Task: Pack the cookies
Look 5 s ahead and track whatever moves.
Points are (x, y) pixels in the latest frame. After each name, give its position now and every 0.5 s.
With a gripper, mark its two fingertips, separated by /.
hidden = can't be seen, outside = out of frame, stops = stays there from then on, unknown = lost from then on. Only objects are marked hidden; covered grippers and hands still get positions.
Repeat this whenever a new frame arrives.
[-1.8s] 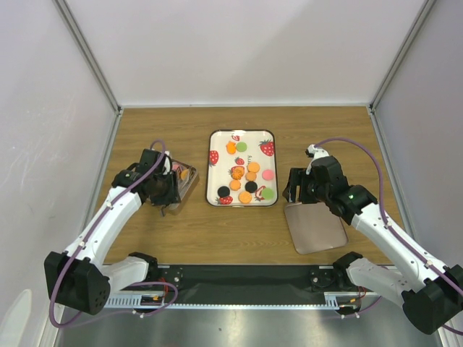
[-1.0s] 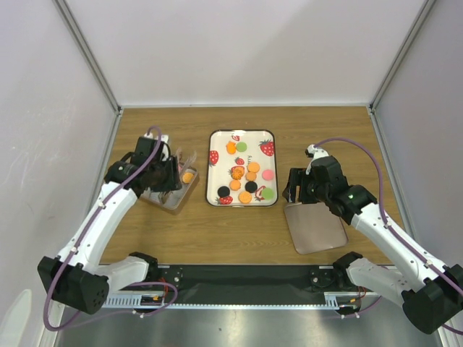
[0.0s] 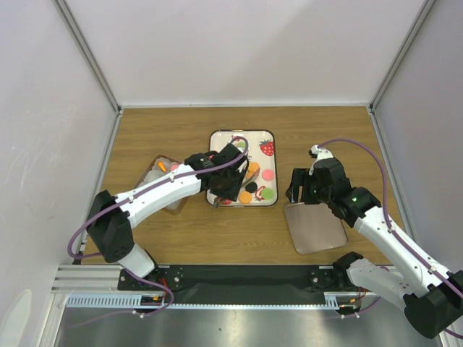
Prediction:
metal tongs: (236, 187) (236, 189) (237, 189) (237, 189) (233, 183) (216, 177) (185, 184) (154, 190) (151, 187) (155, 182) (169, 179)
round orange cookie: (251, 176) (251, 176) (251, 176) (251, 176) (247, 169) (228, 159) (194, 166) (160, 172) hidden hidden hidden
robot's left gripper: (225, 195)/(235, 198) (226, 196)/(236, 200) (227, 196)/(236, 200) (227, 196)/(236, 199) (226, 192)/(233, 194) (204, 178)/(212, 179) (151, 195)/(159, 192) (146, 202)/(153, 198) (145, 201)/(154, 197) (145, 200)/(154, 196) (169, 185)/(179, 183)

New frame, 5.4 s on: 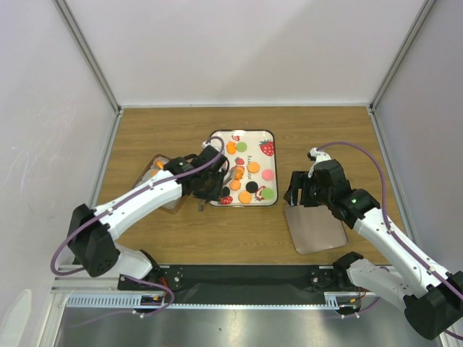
metal tongs: (218, 189) (226, 187) (225, 184) (223, 180) (222, 177) (170, 179) (157, 195) (160, 195) (161, 188) (199, 188) (224, 185)
orange swirl cookie: (237, 174) (237, 174) (236, 169) (235, 163) (234, 157) (176, 156) (161, 175) (165, 181) (170, 185) hidden hidden
robot's left gripper: (208, 196)/(218, 198) (218, 194)/(228, 196) (217, 195)/(228, 198) (219, 196)/(227, 197) (217, 186)/(225, 187) (159, 191)/(168, 189) (154, 207)/(164, 204) (156, 208)/(166, 205) (155, 200)/(166, 197) (200, 195)/(211, 197) (215, 193)/(226, 195)

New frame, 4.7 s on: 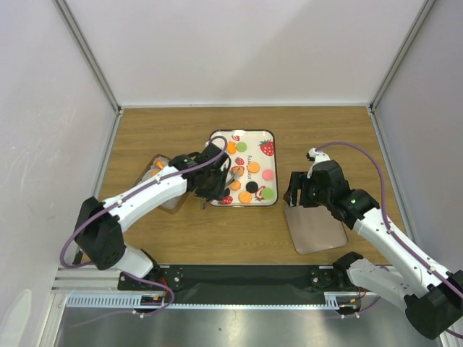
metal tongs: (219, 188) (225, 185) (226, 184) (217, 178) (189, 183) (165, 205) (167, 207) (167, 208) (168, 210) (175, 208) (196, 203)
round orange cookie: (238, 171) (238, 171) (238, 170) (229, 160) (215, 148) hidden hidden hidden (177, 194) (177, 194) hidden
robot's left gripper: (209, 197)/(220, 198) (216, 194)/(226, 196) (218, 193)/(227, 195) (217, 186)/(225, 188) (175, 188)/(183, 188) (159, 212)/(168, 212) (162, 216)/(171, 215) (163, 216)/(173, 215) (163, 217)/(173, 215) (163, 216)/(174, 214) (189, 197)/(199, 197)

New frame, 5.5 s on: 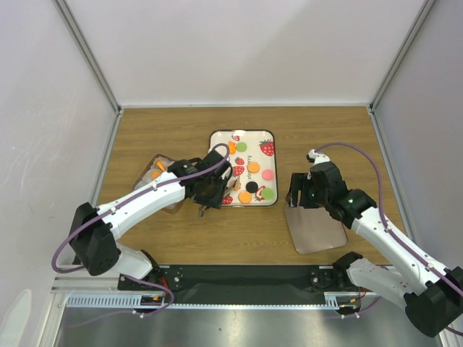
metal tongs: (218, 197) (218, 196) (218, 195) (201, 186) (152, 191) (141, 196) (141, 199) (141, 201) (141, 201) (141, 201) (174, 196)
small orange cookie: (235, 185) (234, 183) (233, 181) (212, 168) hidden hidden hidden hidden hidden hidden hidden
robot's left gripper: (209, 204)/(219, 207) (212, 205)/(222, 208) (213, 206)/(221, 209) (196, 195)/(204, 196) (144, 202)/(152, 199) (140, 208)/(148, 204) (140, 210)/(148, 206) (140, 210)/(148, 206) (140, 211)/(149, 207) (140, 212)/(150, 206) (149, 200)/(160, 195)

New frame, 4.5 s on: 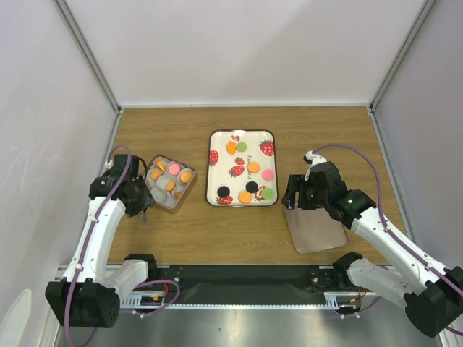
metal tongs: (141, 201) (177, 196) (208, 200) (211, 203) (211, 204) (195, 203) (165, 200) (153, 204) (154, 208) (154, 207) (175, 196)
round black cookie: (224, 192) (224, 192) (224, 192) (224, 192) (224, 191) (205, 188) (171, 183) (158, 188) (160, 193) stops
robot's left gripper: (140, 212)/(150, 206) (152, 198)/(164, 194) (197, 207)/(209, 209) (202, 208)/(214, 211) (202, 212)/(213, 215) (201, 200)/(209, 202) (152, 200)/(160, 198) (149, 216)/(158, 213) (150, 217)/(158, 214) (148, 217)/(158, 213) (149, 211)/(159, 207)

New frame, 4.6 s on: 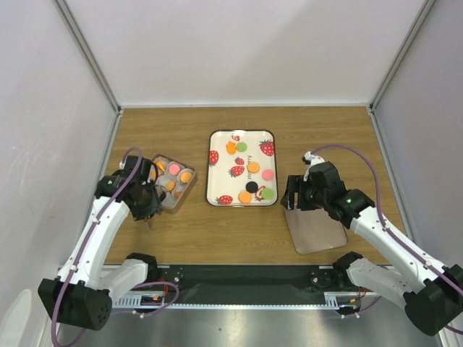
metal tongs: (154, 207) (183, 192) (213, 195) (230, 205) (232, 209) (223, 199) (179, 194) (165, 207) (159, 218) stops
round orange cookie: (245, 197) (245, 197) (245, 197) (245, 197) (245, 196) (235, 184) (186, 173) hidden hidden hidden hidden
robot's left gripper: (148, 217)/(158, 213) (163, 198)/(174, 196) (208, 203)/(219, 205) (220, 212)/(231, 216) (222, 215)/(233, 220) (219, 210)/(227, 213) (171, 201)/(180, 200) (156, 221)/(165, 219) (156, 227)/(165, 225) stops

